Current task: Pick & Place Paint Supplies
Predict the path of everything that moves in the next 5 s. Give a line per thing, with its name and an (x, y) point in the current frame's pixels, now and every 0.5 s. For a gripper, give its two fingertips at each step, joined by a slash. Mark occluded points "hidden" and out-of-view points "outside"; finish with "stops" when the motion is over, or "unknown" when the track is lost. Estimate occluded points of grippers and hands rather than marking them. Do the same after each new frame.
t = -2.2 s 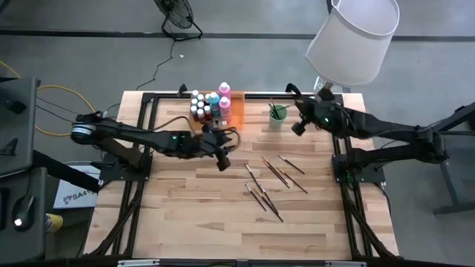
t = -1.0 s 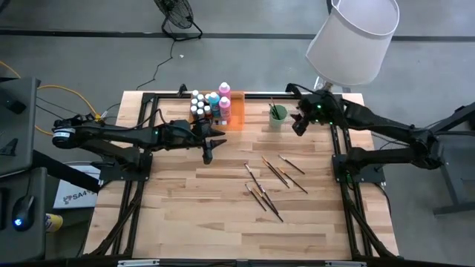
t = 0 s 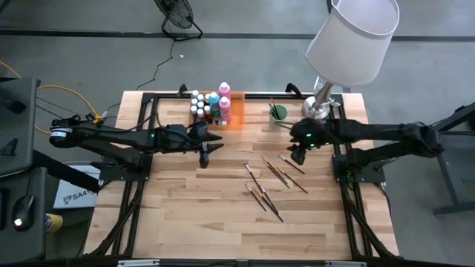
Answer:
thin black paintbrush with silver ferrule: (292, 165) (292, 165) (292, 165) (291, 163) (289, 155) (287, 147) (286, 136) (284, 124) (282, 111) stops
robot's left gripper: (222, 137)/(224, 143) (212, 146)/(213, 152) (207, 151)/(206, 157) (206, 154)/(206, 160) (206, 155)/(206, 160) (206, 154)/(206, 160) (207, 154)/(206, 160) (206, 154)/(206, 160) (206, 153)/(206, 159) (197, 151)/(196, 157) (195, 153)/(194, 159)
robot's right gripper: (287, 148)/(290, 141) (277, 155)/(281, 149) (276, 157)/(280, 152) (277, 155)/(279, 152) (279, 155)/(279, 155) (277, 145)/(277, 145) (277, 109)/(277, 109) (279, 94)/(279, 94) (284, 92)/(284, 92) (281, 93)/(281, 93) (278, 99)/(278, 99)

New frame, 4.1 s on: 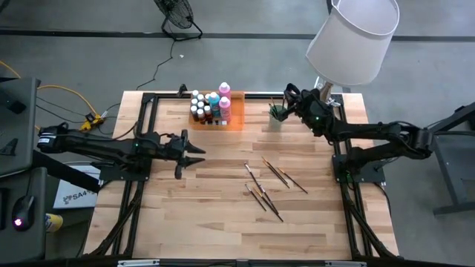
robot's left gripper: (206, 152)/(205, 158) (195, 151)/(195, 157) (195, 153)/(194, 159) (196, 154)/(195, 161) (196, 158)/(195, 164) (195, 160)/(194, 166) (194, 160)/(193, 166) (191, 156)/(190, 162) stops
robot's right gripper: (284, 91)/(284, 91) (280, 95)/(280, 95) (278, 100)/(279, 100) (276, 103)/(280, 99) (280, 108)/(286, 103) (279, 120)/(284, 115) (276, 129)/(281, 123) (276, 141)/(280, 134) (276, 154)/(279, 146) (277, 161)/(279, 154) (274, 172)/(275, 165)

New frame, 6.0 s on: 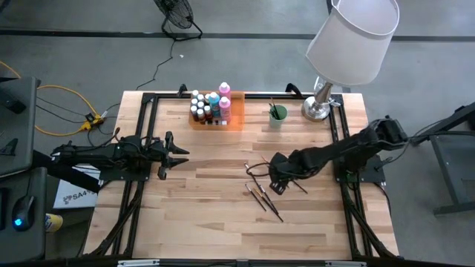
black paintbrush with orange tip: (293, 181) (293, 181) (293, 181) (293, 181) (293, 181) (293, 181) (293, 181) (293, 181) (294, 176) (292, 171) (286, 151)
robot's right gripper: (277, 178)/(283, 172) (279, 171)/(284, 165) (278, 170)/(283, 164) (277, 170)/(282, 164) (278, 170)/(282, 163) (277, 170)/(282, 163) (277, 172)/(281, 165) (279, 169)/(280, 167) (279, 168)/(279, 168) (277, 164)/(277, 164) (274, 140)/(274, 140)

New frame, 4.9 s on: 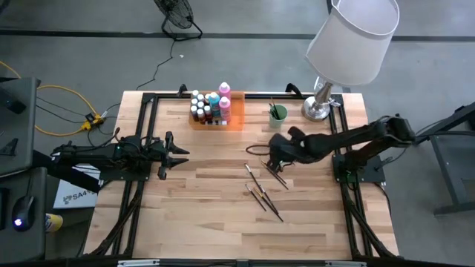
black paintbrush with orange tip: (286, 157) (286, 125) (282, 107) (281, 108) (278, 111) stops
robot's right gripper: (274, 147)/(274, 147) (283, 107)/(283, 107) (281, 93)/(281, 93) (281, 98)/(281, 98) (278, 103)/(280, 102) (276, 113)/(281, 109) (272, 139)/(275, 134) (272, 152)/(274, 146) (266, 155)/(269, 149) (260, 160)/(263, 154) (259, 160)/(262, 154)

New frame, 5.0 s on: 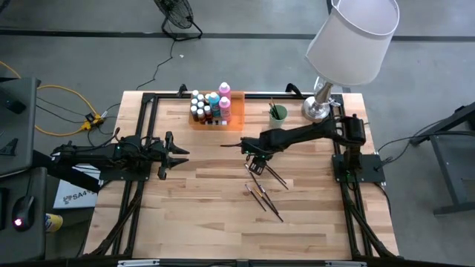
brown paintbrush with gold ferrule: (273, 171) (273, 171) (273, 171) (273, 171) (275, 169) (275, 166) (275, 163) (277, 161) (281, 165) (290, 159) (301, 146)
robot's right gripper: (259, 160)/(262, 154) (258, 159)/(262, 153) (258, 161)/(261, 156) (259, 161)/(260, 159) (259, 161)/(259, 161) (259, 160)/(259, 160) (259, 154)/(259, 154) (263, 153)/(263, 153) (270, 146)/(270, 146) (283, 139)/(283, 139) (298, 130)/(298, 130)

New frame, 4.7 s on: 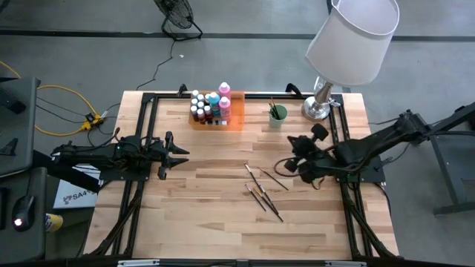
brown paintbrush with gold ferrule: (295, 154) (306, 140) (300, 132) (285, 123) (277, 111) (281, 108) (278, 110) stops
robot's right gripper: (288, 136)/(288, 136) (306, 125)/(306, 125) (302, 119)/(302, 119) (282, 109)/(282, 109) (275, 94)/(276, 94) (280, 92)/(280, 92) (276, 98)/(280, 95) (276, 107)/(283, 101) (273, 135)/(277, 127) (274, 161)/(277, 152) (272, 164)/(275, 156)

